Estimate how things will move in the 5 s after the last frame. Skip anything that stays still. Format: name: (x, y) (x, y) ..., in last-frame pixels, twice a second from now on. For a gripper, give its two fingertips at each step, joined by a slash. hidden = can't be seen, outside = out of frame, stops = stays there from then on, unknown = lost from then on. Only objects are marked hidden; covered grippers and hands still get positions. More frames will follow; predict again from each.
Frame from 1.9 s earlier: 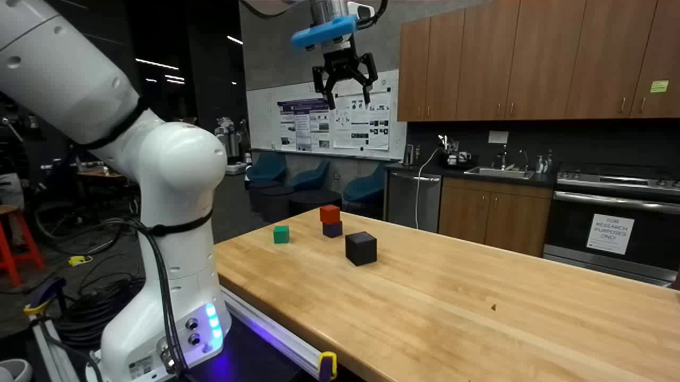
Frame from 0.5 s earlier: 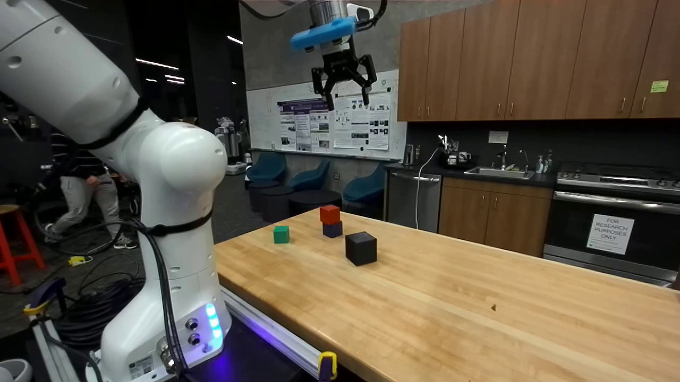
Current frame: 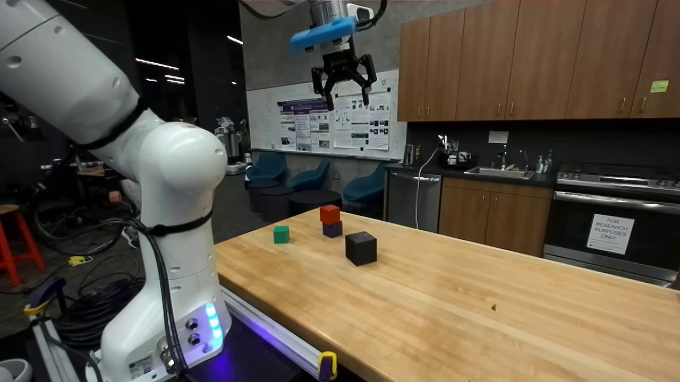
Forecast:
gripper: (366, 107)/(334, 112) (366, 107)/(334, 112) (361, 112)/(329, 117) (344, 126)/(312, 129) (318, 146)/(287, 147) (292, 162)/(261, 163) (278, 167)/(247, 169) (275, 178)/(245, 181) (274, 193)/(247, 196) (279, 207)/(253, 208) (290, 214)/(264, 215)

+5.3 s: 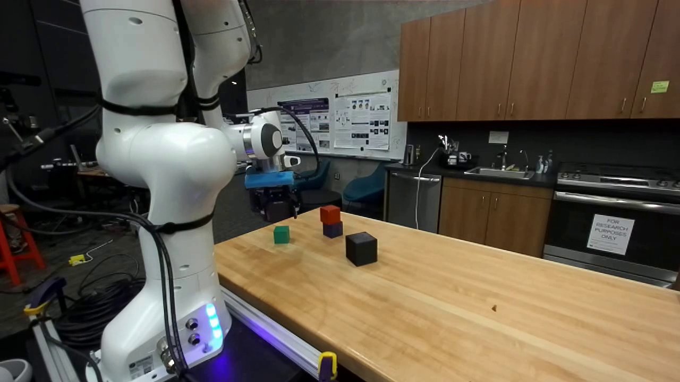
green cube: (282, 235) (282, 235) (282, 235) (280, 235) (277, 233) (280, 224) (290, 207) (310, 193) (330, 186) (338, 191) (341, 197)
gripper: (295, 218)/(269, 220) (294, 227)/(269, 228) (293, 231)/(267, 233) (290, 236)/(269, 237) (286, 237)/(273, 237) (285, 227)/(272, 227) (298, 209)/(285, 210) (318, 196)/(305, 196) (339, 190)/(326, 190) (348, 196)/(334, 195) (349, 202)/(336, 200)

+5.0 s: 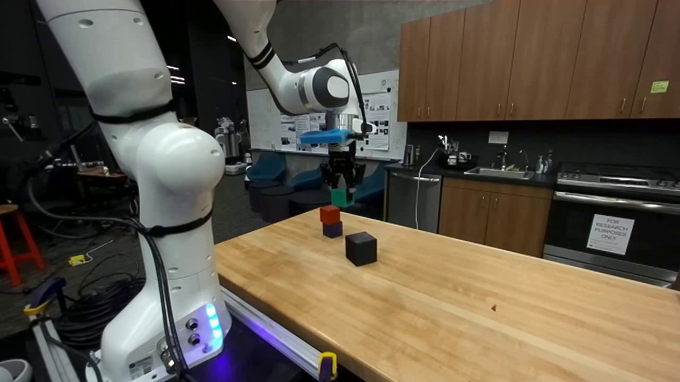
green cube: (341, 197) (344, 203) (347, 207) (347, 210) stops
gripper: (349, 202)/(336, 200) (349, 209)/(338, 206) (353, 215)/(343, 211) (353, 219)/(345, 215) stops

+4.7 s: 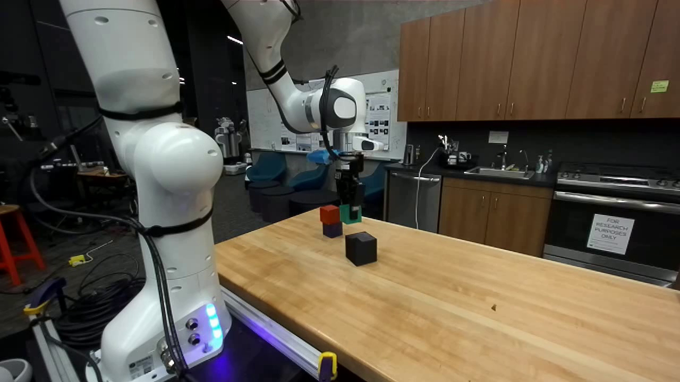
green cube: (350, 213) (350, 213) (350, 213) (350, 217) (354, 220) (360, 223) stops
gripper: (353, 220)/(347, 216) (353, 220)/(347, 216) (353, 220)/(346, 216) (353, 224)/(345, 220) (357, 227)/(349, 223) (364, 229)/(356, 225) (366, 231)/(359, 227) (367, 234)/(359, 230) stops

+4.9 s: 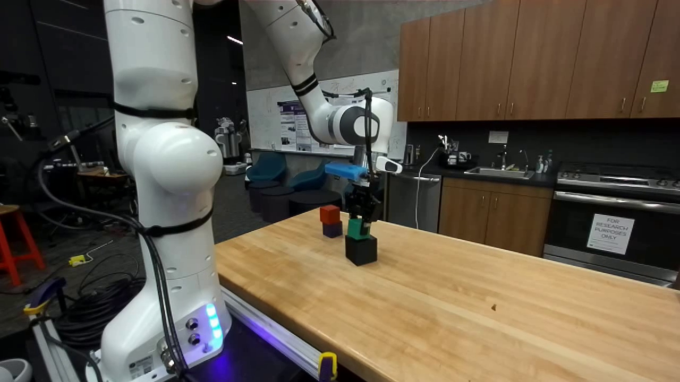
gripper: (363, 235)/(353, 230) (364, 234)/(354, 229) (365, 234)/(353, 228) (370, 234)/(350, 226) (371, 228)/(350, 221) (372, 217)/(350, 212) (365, 205)/(343, 201) (354, 198)/(331, 195) (340, 198)/(317, 196) (329, 200)/(306, 198) (322, 200)/(300, 198)

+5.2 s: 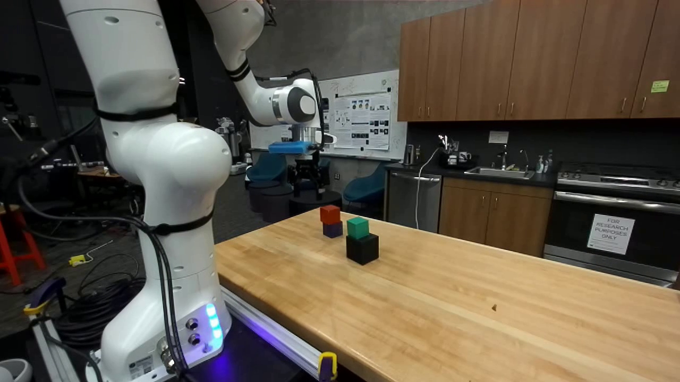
red cube: (329, 214) (329, 214) (329, 214) (329, 214) (329, 214) (329, 214) (331, 213) (334, 207) (341, 198) (351, 194) (362, 189)
gripper: (319, 201)/(298, 199) (312, 207)/(292, 202) (317, 208)/(299, 204) (328, 207)/(311, 205) (333, 211)/(316, 208) (337, 215)/(321, 212) (335, 220)/(326, 217) (339, 212)/(329, 211) (345, 203)/(335, 201) (356, 193)/(344, 192) (367, 190)/(355, 190)

